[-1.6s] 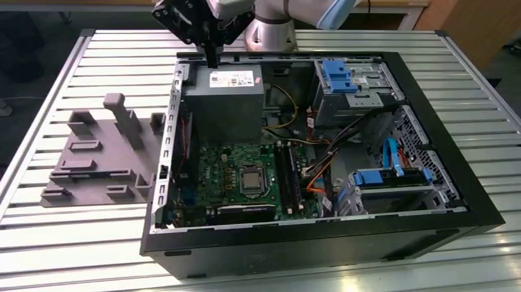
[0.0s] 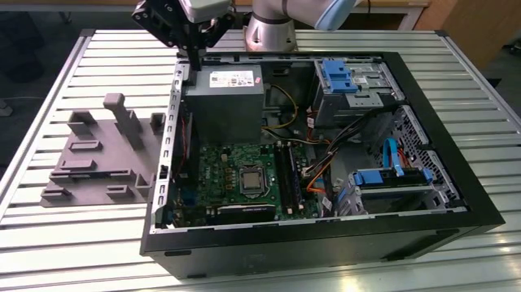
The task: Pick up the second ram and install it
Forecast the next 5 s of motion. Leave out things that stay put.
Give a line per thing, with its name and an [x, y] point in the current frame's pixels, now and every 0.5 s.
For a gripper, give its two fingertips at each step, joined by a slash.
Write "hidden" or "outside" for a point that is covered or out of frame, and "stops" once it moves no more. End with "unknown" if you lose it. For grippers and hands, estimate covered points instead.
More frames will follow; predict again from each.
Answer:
gripper: [199, 71]/[199, 71] [198, 71]/[197, 71] [196, 72]/[196, 72] [195, 72]/[195, 72] [183, 74]/[182, 74] [181, 74]/[181, 74] [180, 74]/[180, 74] [178, 74]/[178, 74] [177, 74]/[177, 74] stops

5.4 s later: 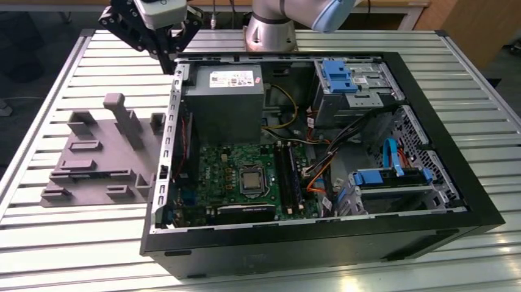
gripper: [173, 75]/[172, 75] [171, 75]/[171, 75] [170, 75]/[169, 75] [169, 76]/[168, 76] [167, 76]/[167, 76] [166, 76]/[165, 76] [165, 76]/[164, 76] [163, 76]/[163, 76] [160, 77]/[160, 77] [157, 77]/[156, 77] [156, 78]/[155, 78]

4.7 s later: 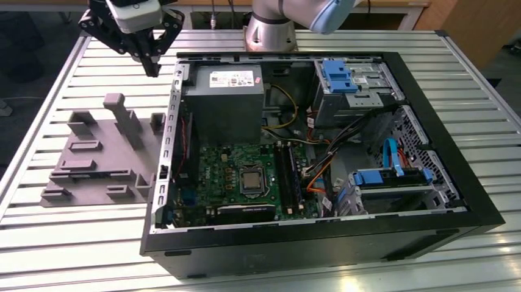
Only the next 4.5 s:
gripper: [156, 77]/[156, 77] [155, 78]/[155, 78] [149, 79]/[148, 79] [147, 79]/[147, 79] [146, 79]/[146, 79] [145, 79]/[144, 79] [143, 79]/[143, 79] stops

